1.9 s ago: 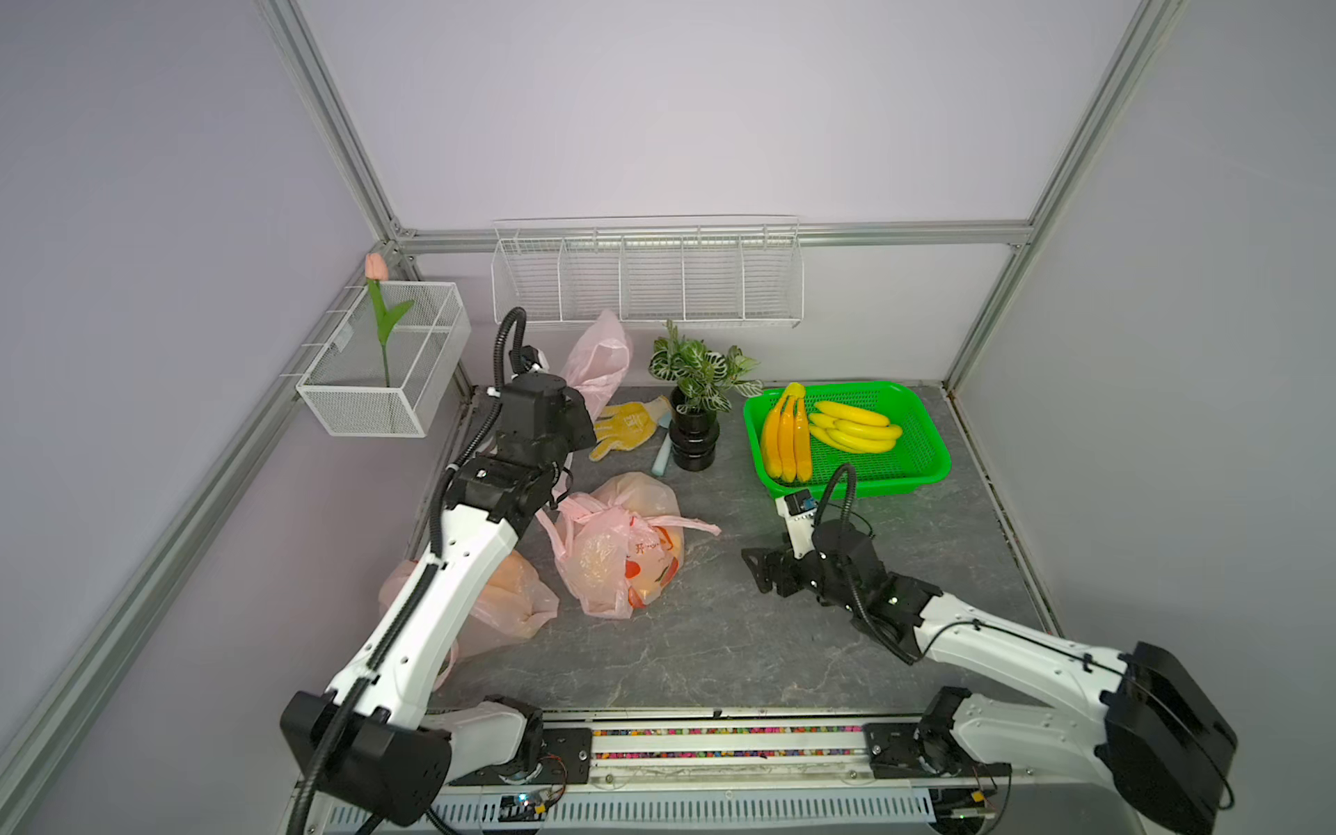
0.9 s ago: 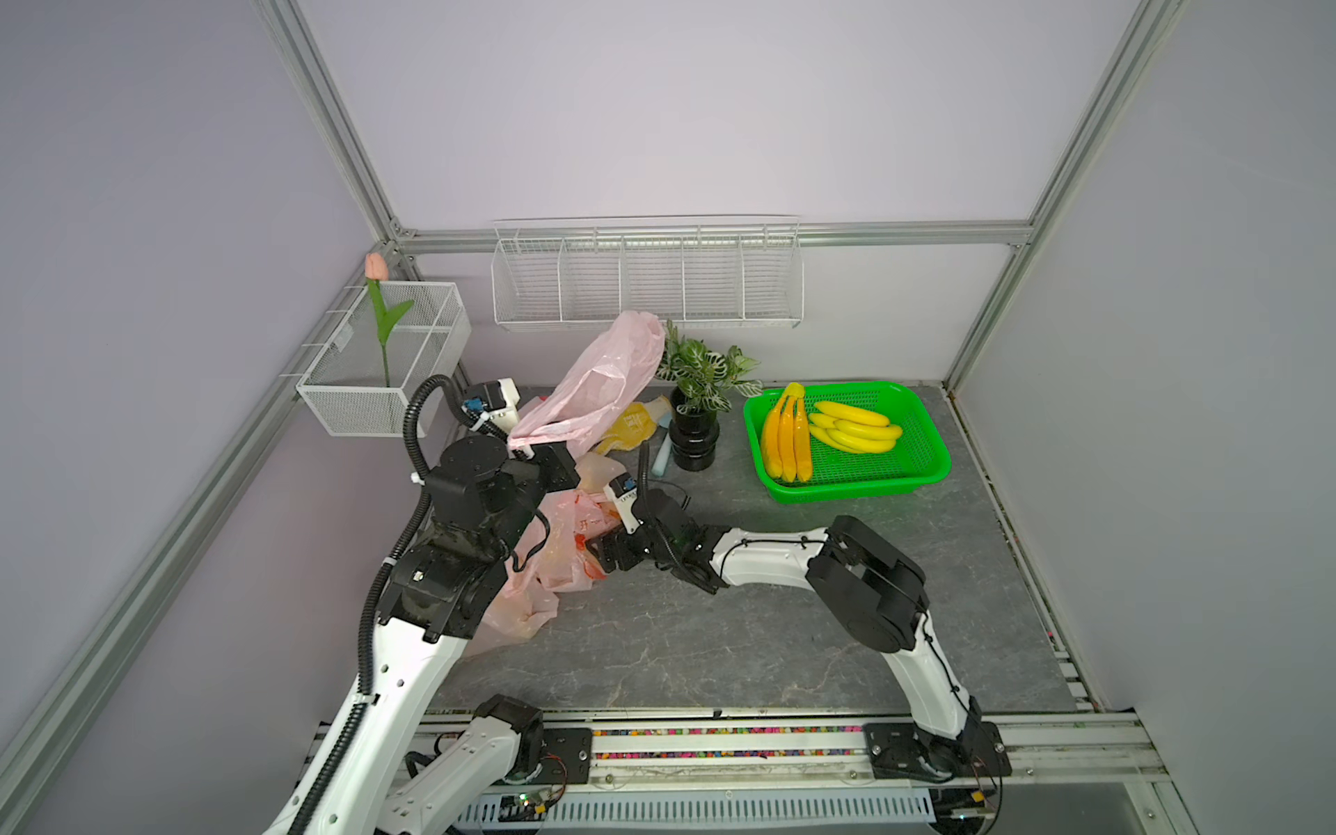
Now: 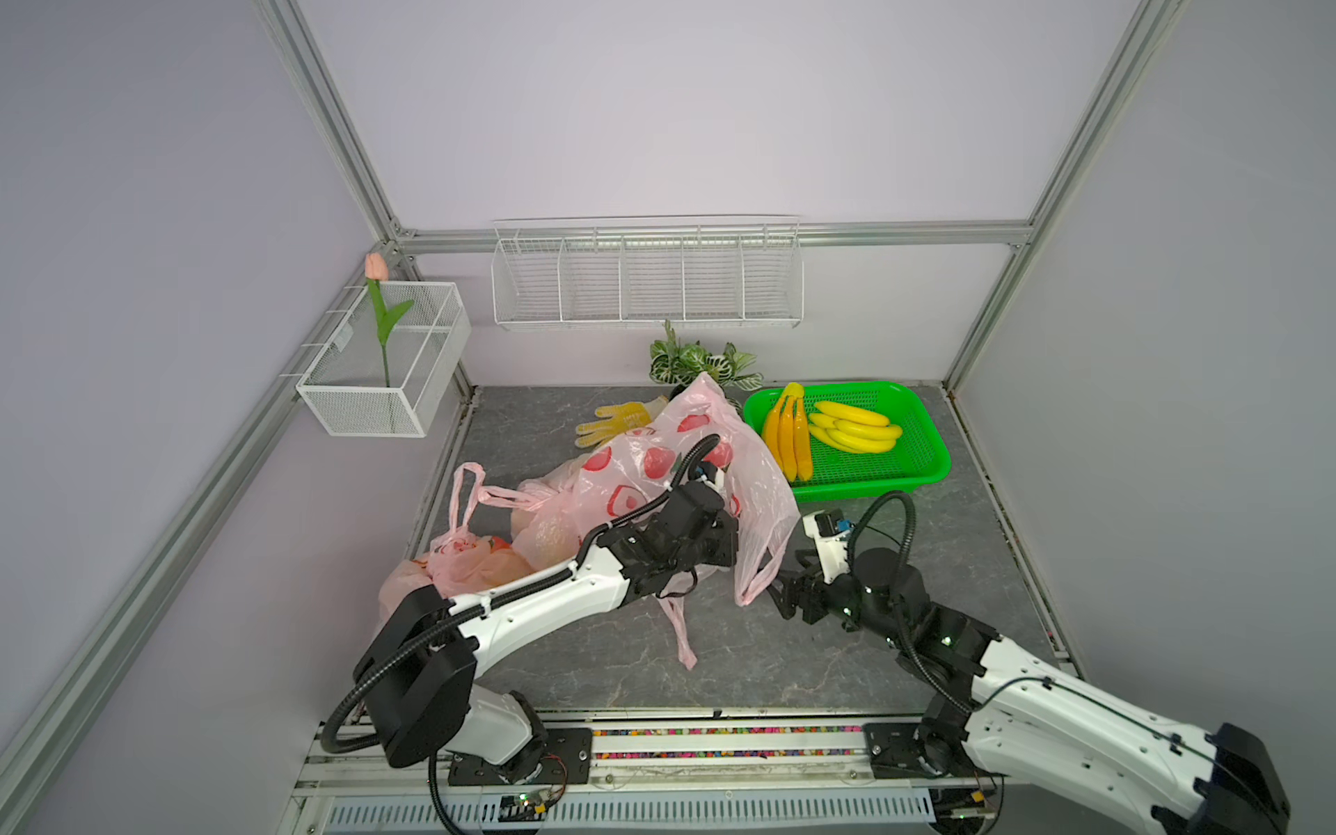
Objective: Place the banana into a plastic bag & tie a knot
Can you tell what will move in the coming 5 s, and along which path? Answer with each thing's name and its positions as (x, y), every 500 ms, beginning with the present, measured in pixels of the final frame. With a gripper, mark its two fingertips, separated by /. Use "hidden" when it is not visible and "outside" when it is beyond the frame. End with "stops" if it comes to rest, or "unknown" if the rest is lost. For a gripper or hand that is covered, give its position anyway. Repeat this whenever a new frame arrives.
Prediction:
pink printed plastic bag: (678, 480) (689, 486) (695, 488) (695, 488) (707, 493) (720, 501) (724, 516) (728, 521) (738, 543) (745, 543) (754, 536)
robot's left gripper: (733, 530)/(733, 530) (750, 541)/(750, 541) (743, 541)/(743, 541) (735, 541)/(735, 541) (756, 545)/(756, 545) (740, 564)/(758, 576) (724, 577)/(755, 614) (736, 580)/(740, 584) (746, 570)/(746, 570) (729, 537)/(729, 537) (729, 528)/(729, 528)
robot's right gripper: (757, 570)/(791, 553) (775, 575)/(808, 557) (796, 560)/(830, 554) (810, 556)/(840, 551) (771, 563)/(805, 564) (812, 546)/(814, 546) (814, 550)/(815, 551) (822, 553)/(824, 554) (801, 543)/(809, 544) (789, 511)/(825, 511) (842, 450)/(879, 463)

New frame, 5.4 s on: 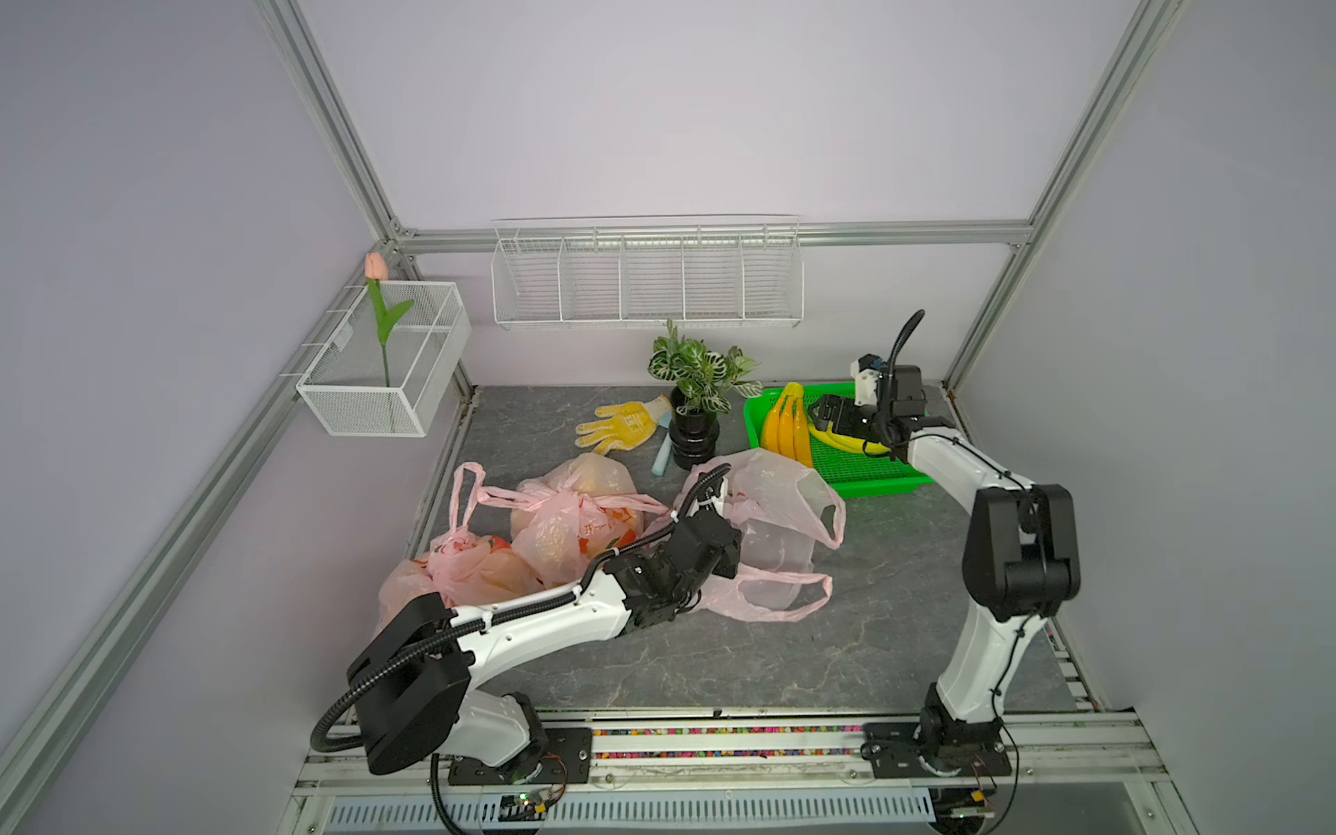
pink printed plastic bag: (762, 530) (763, 530) (764, 530) (764, 530) (766, 530) (768, 530) (771, 531) (765, 526) (750, 525) (735, 526) (731, 509)
orange-yellow banana bunch: (787, 436) (787, 436) (788, 437) (790, 438) (810, 434) (841, 426) (835, 487) (830, 531) (814, 570) (791, 605) (789, 599)
robot's left gripper: (727, 524)/(727, 524) (721, 521)/(721, 521) (720, 521)/(720, 521) (720, 520)/(720, 520) (724, 519)/(725, 519) (740, 513)/(741, 513) (768, 506)/(768, 506) (770, 511)/(770, 511) (753, 491)/(753, 491) (756, 532)/(756, 532) (772, 542)/(772, 542)
robot's right gripper: (811, 407)/(848, 414) (796, 399)/(813, 398) (788, 404)/(803, 402) (793, 406)/(799, 405) (818, 388)/(825, 388) (870, 376)/(878, 376) (861, 446)/(868, 445) (857, 467)/(864, 467) (817, 523)/(823, 521) (780, 549)/(784, 547) (783, 544)/(788, 543)

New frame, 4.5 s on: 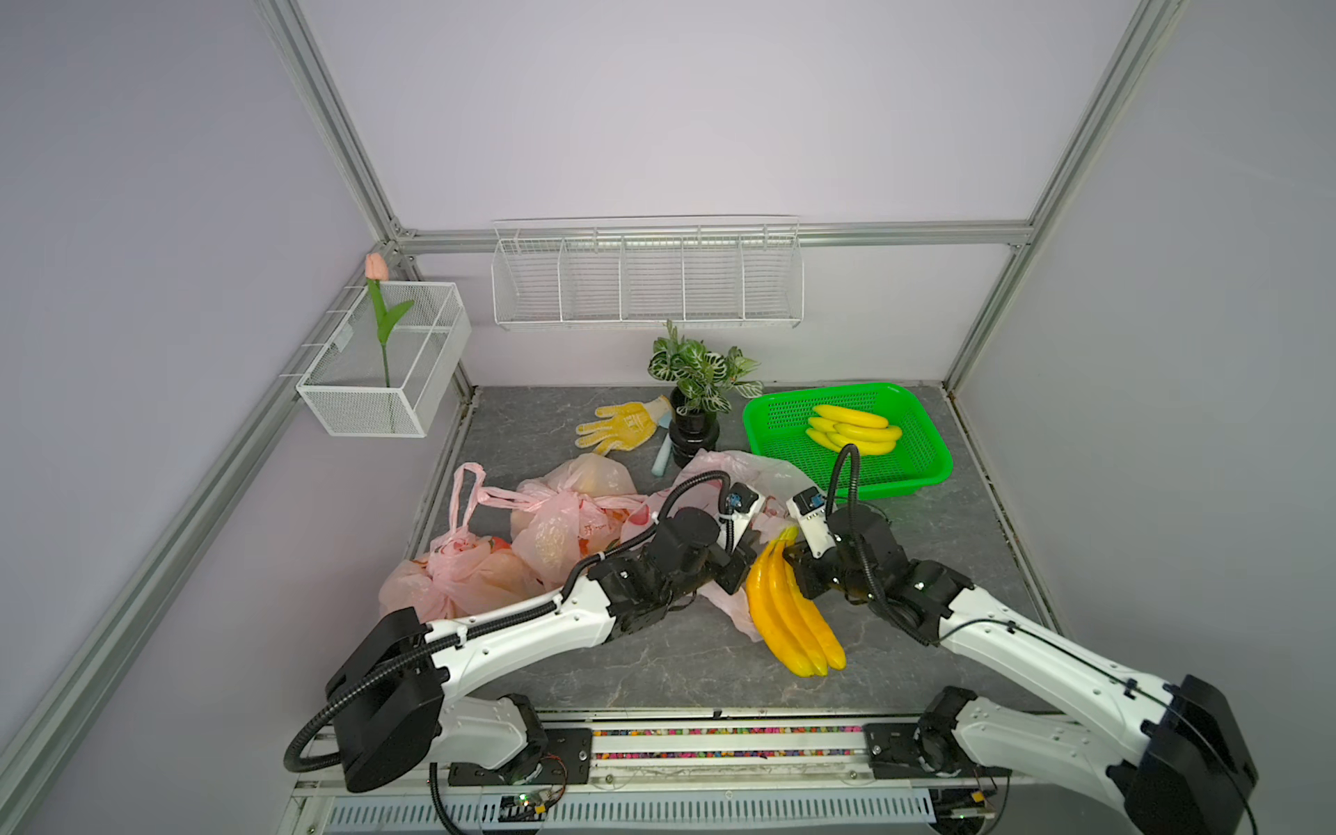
pink printed plastic bag: (735, 526) (731, 509) (735, 516) (765, 580) (776, 601) (763, 589) (750, 577) (745, 568) stops
orange-yellow banana bunch: (791, 605) (789, 599) (795, 578) (813, 562) (812, 554) (789, 551) (765, 548) (753, 547) stops
robot's left gripper: (756, 532)/(756, 532) (772, 542)/(772, 542) (762, 563)/(762, 563) (796, 612)/(796, 612) (814, 604)/(814, 604) (799, 558)/(799, 558) (761, 574)/(761, 574) (734, 533)/(734, 533) stops
robot's right gripper: (780, 549)/(784, 547) (783, 544)/(788, 543) (800, 520)/(805, 519) (835, 506)/(840, 507) (835, 508)/(840, 510) (801, 536)/(805, 537) (768, 523)/(801, 527) (800, 508)/(843, 503) (837, 440)/(878, 442) (835, 437)/(875, 435) (865, 425)/(909, 430)

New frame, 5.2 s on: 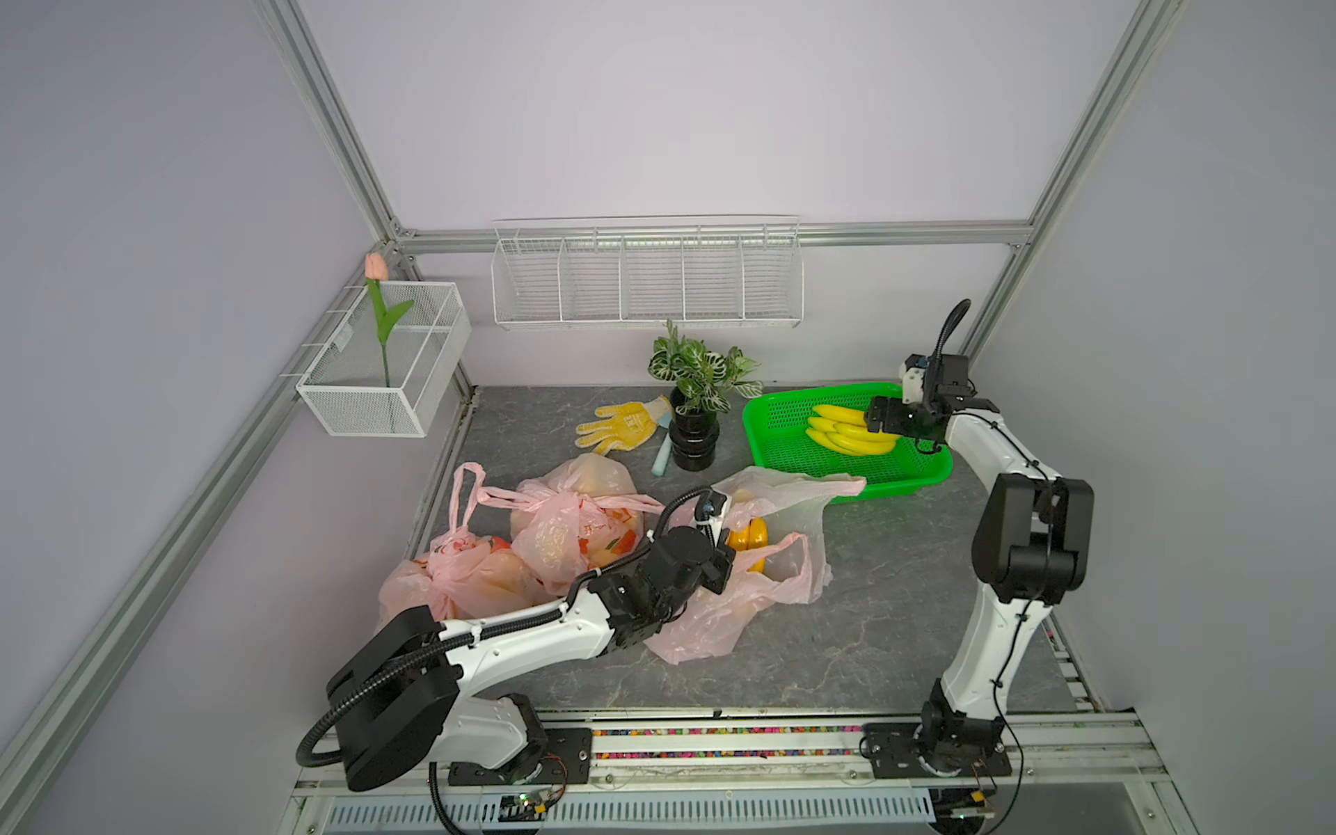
yellow banana bunch: (852, 430) (829, 434) (814, 442) (820, 440) (824, 442) (827, 440) (829, 460) (815, 525) (803, 577) (798, 579) (787, 581)
robot's left gripper: (726, 531)/(726, 531) (728, 529)/(728, 529) (722, 526)/(722, 526) (699, 520)/(699, 520) (696, 523)/(696, 523) (697, 524)/(697, 524) (723, 518)/(723, 518) (734, 512)/(734, 512) (722, 514)/(722, 514) (731, 554)/(731, 554) (755, 580)/(755, 580)
robot's right gripper: (867, 415)/(908, 421) (831, 436)/(871, 440) (815, 435)/(856, 433) (802, 423)/(835, 404) (794, 441)/(818, 423) (802, 439)/(812, 431) (843, 389)/(859, 382) (801, 481)/(818, 470) (782, 575)/(796, 562) (780, 562)/(795, 553) (756, 546)/(771, 543)

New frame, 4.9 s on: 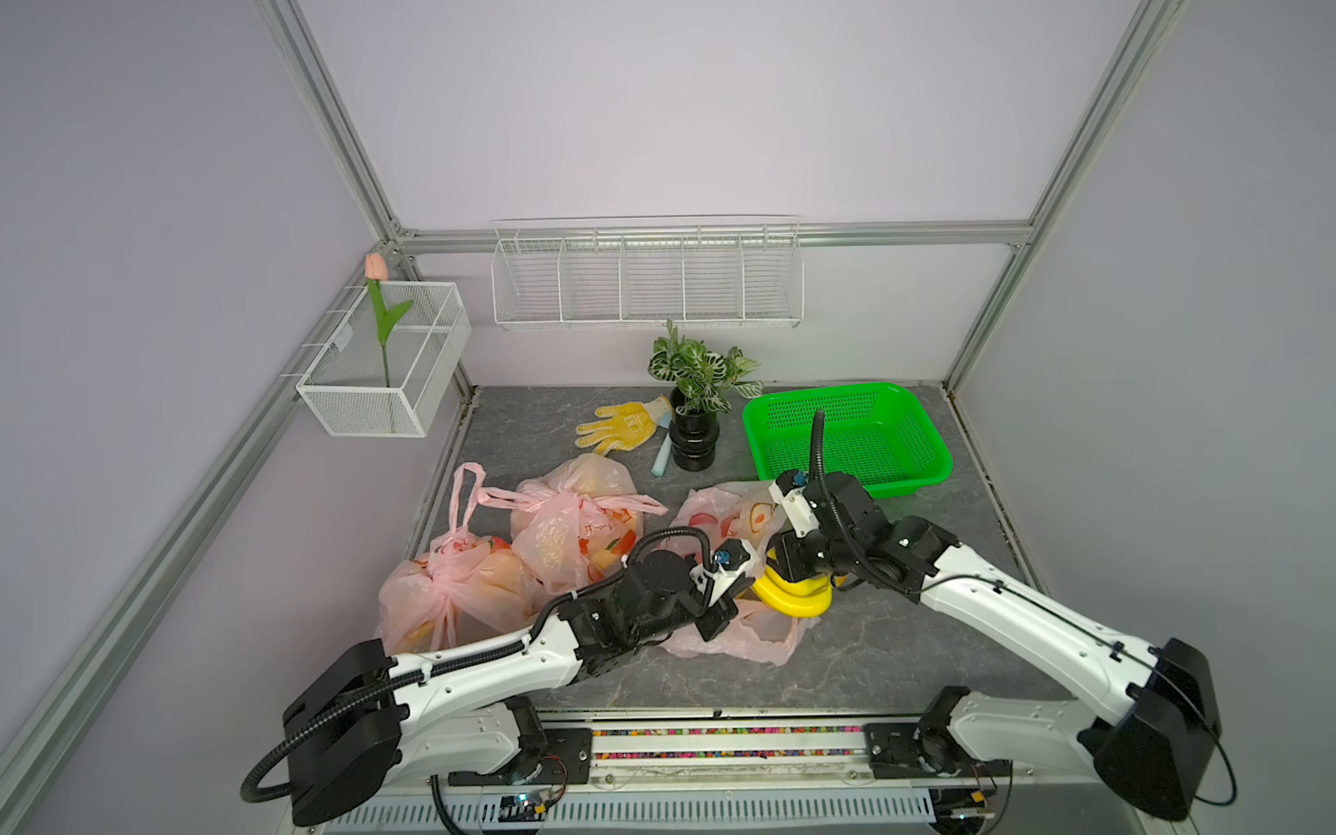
pink printed plastic bag: (741, 570) (735, 579) (724, 580) (716, 573) (708, 566) (719, 542) (739, 543) (751, 550) (757, 553) (762, 555) (751, 549)
orange-yellow banana bunch: (751, 549) (734, 543) (722, 547) (724, 549) (726, 551) (733, 546) (762, 563) (774, 564) (780, 562) (779, 562) (768, 563)
yellow banana bunch: (791, 582) (769, 575) (740, 571) (724, 560) (708, 549) (709, 532) (735, 538) (740, 542) stops
robot's left gripper: (752, 579)/(752, 579) (773, 581)/(773, 581) (741, 565)/(741, 565) (682, 529)/(682, 529) (679, 532)/(679, 532) (677, 501)/(677, 501) (689, 452)/(694, 453) (709, 509)/(741, 538) (748, 545)/(776, 586) (751, 545)/(761, 560) (716, 478)/(716, 478)
robot's right gripper: (757, 550)/(772, 546) (738, 527)/(750, 529) (712, 522)/(738, 525) (750, 536)/(787, 515) (764, 520)/(809, 496) (814, 474)/(816, 474) (837, 491)/(838, 491) (817, 492)/(818, 491) (815, 490)/(817, 490) (819, 490)/(820, 489) (837, 491)/(839, 491)

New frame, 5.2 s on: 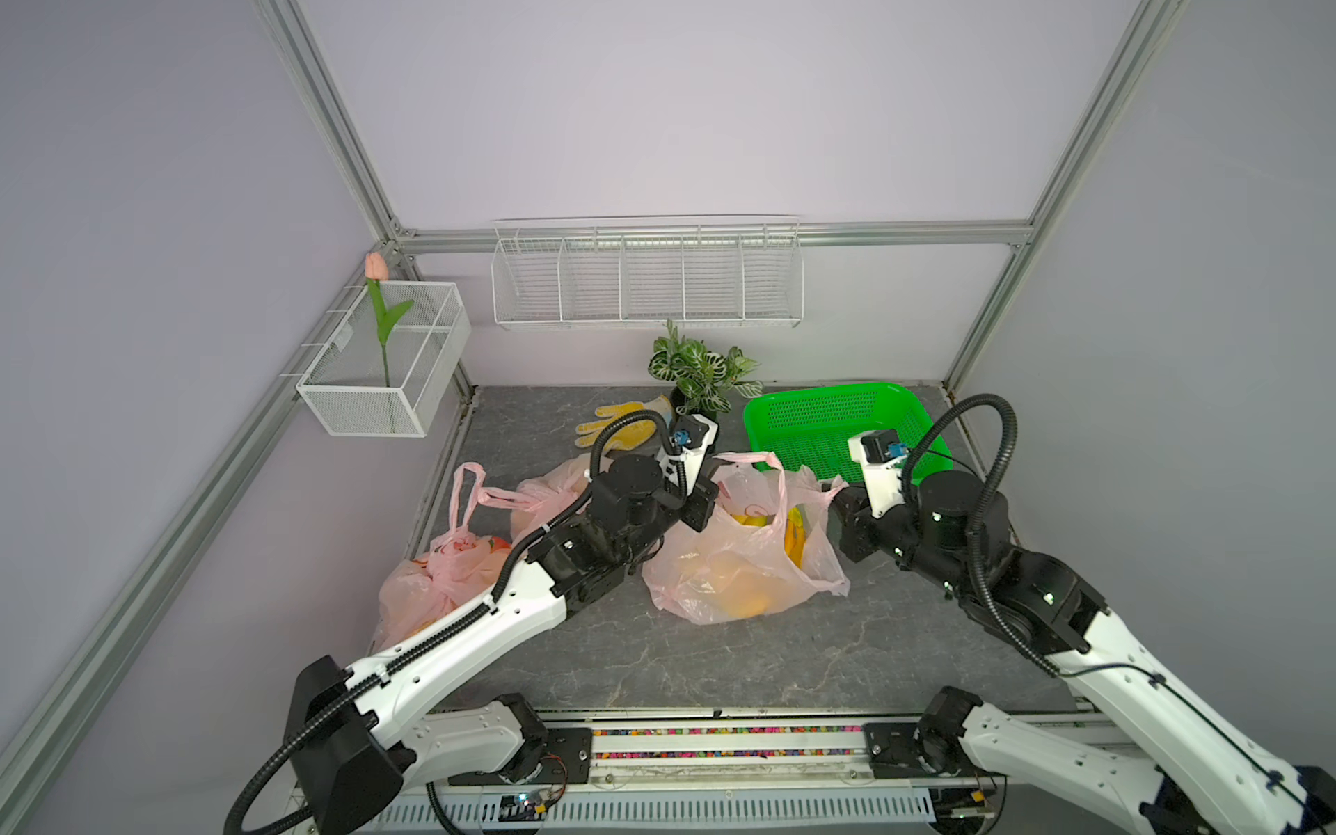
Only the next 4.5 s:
robot's left gripper: (719, 459)/(719, 459) (737, 456)/(737, 456) (751, 483)/(751, 483) (757, 498)/(764, 508) (761, 497)/(770, 510) (760, 495)/(760, 495) (758, 474)/(758, 474) (769, 507)/(771, 513) (766, 497)/(776, 519) (777, 507)/(785, 526)
robot's right gripper: (825, 487)/(827, 486) (761, 507)/(769, 500) (763, 497)/(777, 487) (768, 485)/(770, 483) (767, 483)/(768, 483) (772, 484)/(775, 482) (775, 502)/(776, 501) (771, 498)/(772, 497) (768, 501)/(770, 500) (759, 499)/(762, 496)

